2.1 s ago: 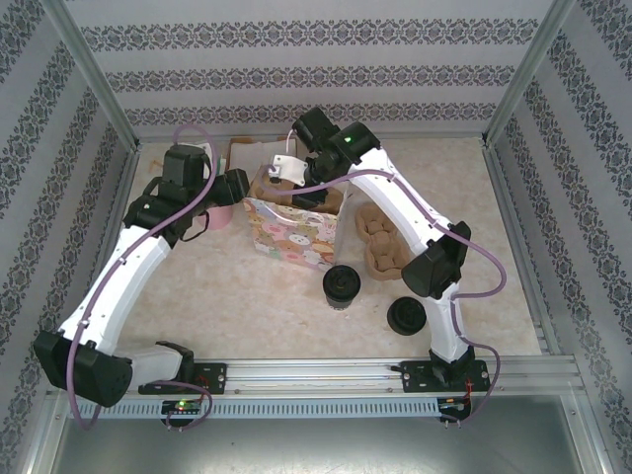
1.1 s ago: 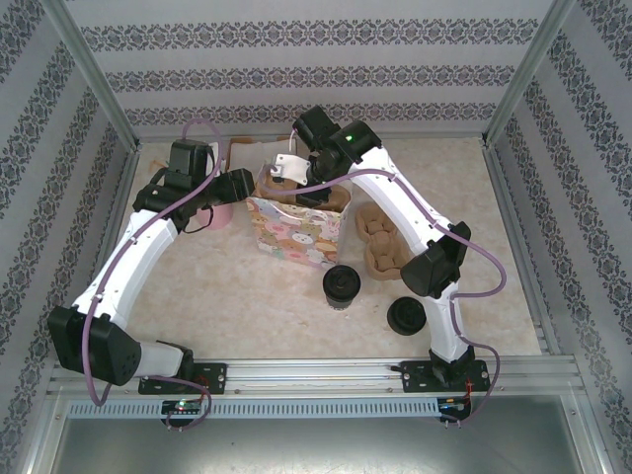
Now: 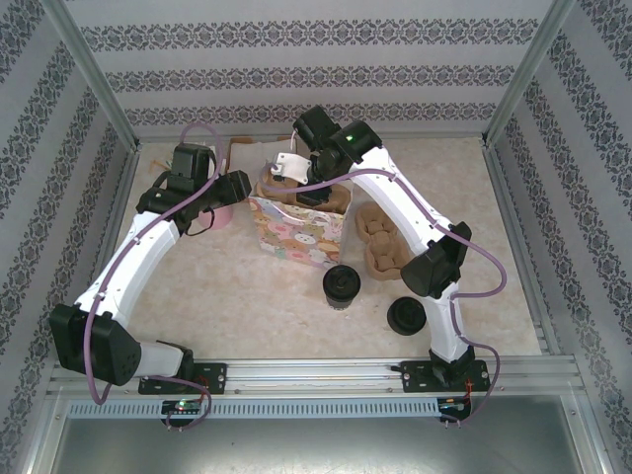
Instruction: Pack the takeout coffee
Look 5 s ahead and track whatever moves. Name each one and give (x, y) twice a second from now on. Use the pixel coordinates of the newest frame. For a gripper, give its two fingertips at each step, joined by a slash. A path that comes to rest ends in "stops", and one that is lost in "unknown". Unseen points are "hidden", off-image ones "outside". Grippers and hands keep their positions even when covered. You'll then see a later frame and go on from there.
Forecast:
brown pulp cup carrier: (305, 193) (307, 192) (308, 192) (308, 192) (308, 192) (309, 192) (310, 197) (309, 205) (309, 211) (309, 213) hidden
robot's left gripper: (225, 190)/(245, 184) (224, 188)/(245, 182) (233, 184)/(255, 179) (242, 185)/(261, 182) (241, 185)/(259, 182) (242, 182)/(258, 176) stops
robot's right gripper: (304, 198)/(305, 191) (305, 198)/(307, 190) (307, 198)/(309, 191) (307, 198)/(309, 191) (307, 198)/(309, 191) (307, 199)/(309, 191) (308, 208)/(310, 201) (308, 212)/(310, 206) (308, 217)/(310, 211) (309, 222)/(311, 216) (308, 223)/(310, 217)

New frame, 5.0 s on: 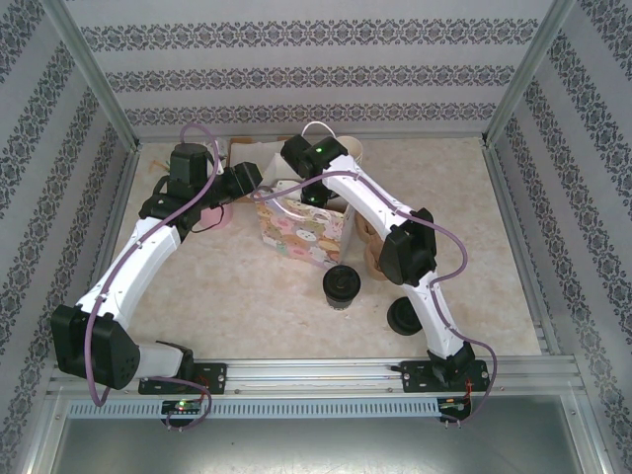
robot's left gripper: (246, 181)/(260, 174) (247, 181)/(260, 174) (247, 181)/(261, 175) (247, 182)/(261, 175) (249, 183)/(262, 176) (251, 183)/(264, 177) (251, 180)/(264, 172) (248, 177)/(261, 170) (252, 178)/(266, 170) (256, 178)/(271, 170) (259, 177)/(273, 170)
robot's right gripper: (308, 222)/(309, 217) (304, 218)/(306, 211) (307, 224)/(308, 217) (310, 225)/(311, 219) (308, 226)/(309, 220) (312, 224)/(314, 217) (312, 218)/(315, 212) (313, 222)/(316, 216) (314, 222)/(317, 216) (318, 230)/(321, 224) (319, 231)/(322, 226)

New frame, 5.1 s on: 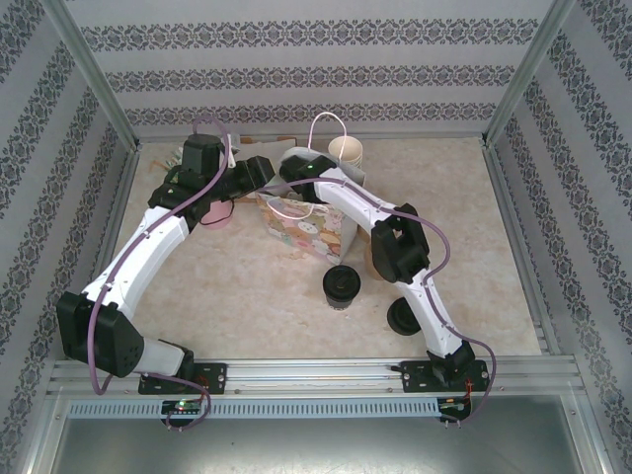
robot's left gripper: (259, 177)/(273, 170) (258, 177)/(273, 169) (256, 170)/(272, 164) (253, 170)/(269, 165) (251, 173)/(269, 168) (248, 173)/(266, 169) (245, 177)/(264, 173) (244, 178)/(264, 174) (244, 180)/(264, 177) (225, 196)/(247, 193) (222, 222)/(244, 217)
robot's right gripper: (317, 231)/(321, 225) (308, 218)/(318, 203) (307, 207)/(317, 192) (307, 210)/(316, 194) (310, 214)/(318, 198) (314, 211)/(322, 195) (312, 196)/(321, 179) (314, 184)/(327, 164) (344, 200)/(365, 175) (351, 269)/(370, 248) (331, 294)/(357, 280)

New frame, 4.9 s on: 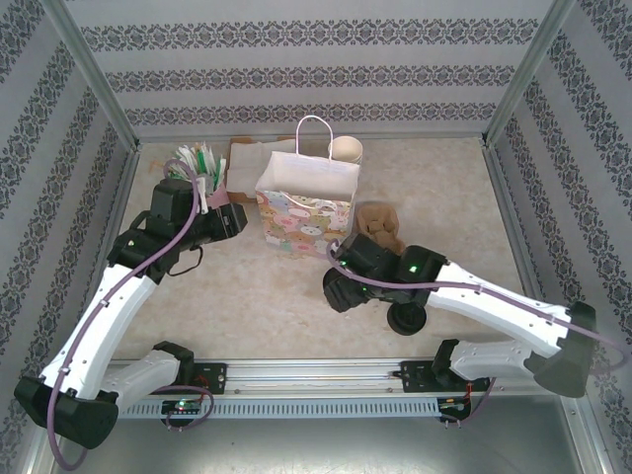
black lidded coffee cup: (341, 286) (340, 286) (339, 286) (339, 285) (337, 284) (344, 278) (366, 244) (347, 179) (317, 157) (301, 167) (300, 178)
robot's left gripper: (221, 220)/(243, 215) (223, 225)/(244, 220) (223, 226)/(244, 221) (224, 227)/(244, 221) (225, 227)/(245, 221) (226, 226)/(245, 220) (232, 208)/(251, 202) (249, 186)/(269, 180) (240, 177)/(258, 170) stops
robot's right gripper: (334, 294)/(359, 279) (331, 288)/(359, 276) (328, 284)/(353, 273) (326, 284)/(352, 273) (325, 285)/(352, 273) (331, 283)/(354, 272) (367, 251)/(391, 238) (359, 178)/(384, 161) (317, 145)/(332, 125) (309, 168)/(318, 149) (303, 187)/(309, 168)

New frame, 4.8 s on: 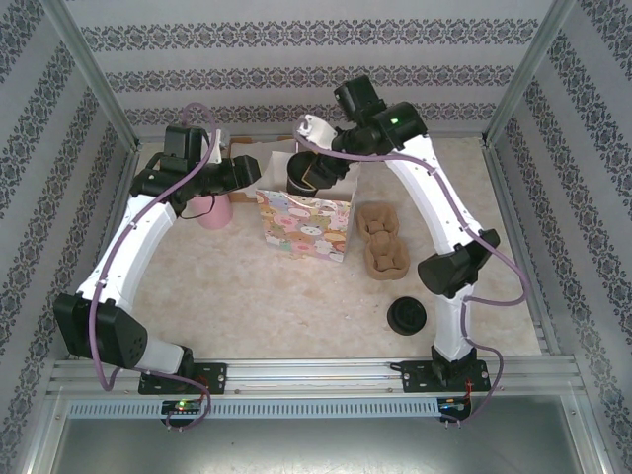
black lidded coffee cup: (302, 176) (297, 181) (292, 186) (299, 181) (288, 191) (287, 196) (286, 200) (289, 205) (291, 207) hidden hidden
robot's left gripper: (241, 178)/(259, 171) (240, 181)/(259, 175) (241, 185)/(259, 180) (244, 190)/(261, 185) (244, 191)/(261, 186) (245, 192)/(262, 187) (243, 191)/(260, 185) (239, 190)/(257, 184) (230, 188)/(246, 181) (233, 202)/(243, 196) (236, 207)/(247, 201)
robot's right gripper: (307, 178)/(315, 159) (301, 190)/(307, 170) (297, 186)/(303, 167) (305, 178)/(311, 159) (294, 191)/(299, 172) (293, 197)/(297, 178) (288, 202)/(292, 183) (289, 208)/(293, 190) (286, 208)/(291, 190) (287, 215)/(292, 198) (287, 218)/(291, 201)

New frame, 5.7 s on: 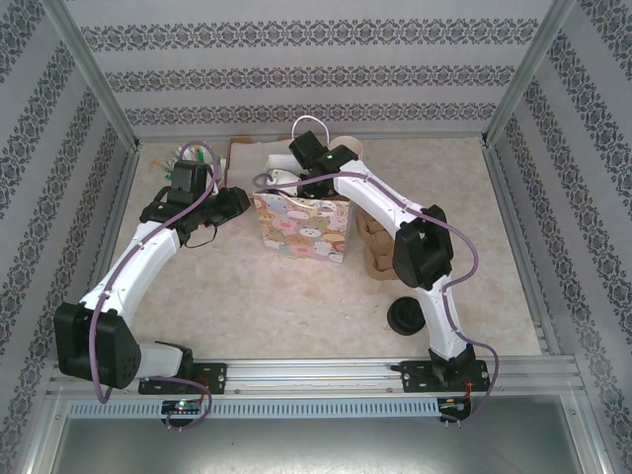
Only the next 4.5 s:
patterned paper gift bag: (305, 206) (305, 206) (305, 207) (308, 209) (315, 212) (319, 214) (321, 217) (321, 219) (322, 222) (322, 225)
robot's left gripper: (236, 207)/(247, 201) (237, 206)/(247, 200) (239, 203)/(250, 197) (242, 203)/(253, 197) (243, 201)/(255, 195) (243, 200)/(255, 195) (243, 198)/(255, 193) (243, 198)/(255, 193) (236, 185)/(250, 180) (234, 180)/(248, 176)
robot's right gripper: (288, 221)/(294, 204) (290, 222)/(295, 205) (289, 221)/(295, 204) (290, 219)/(297, 203) (294, 222)/(303, 206) (296, 223)/(306, 206) (297, 213)/(309, 194) (299, 208)/(311, 188) (303, 198)/(316, 178) (304, 199)/(317, 180)

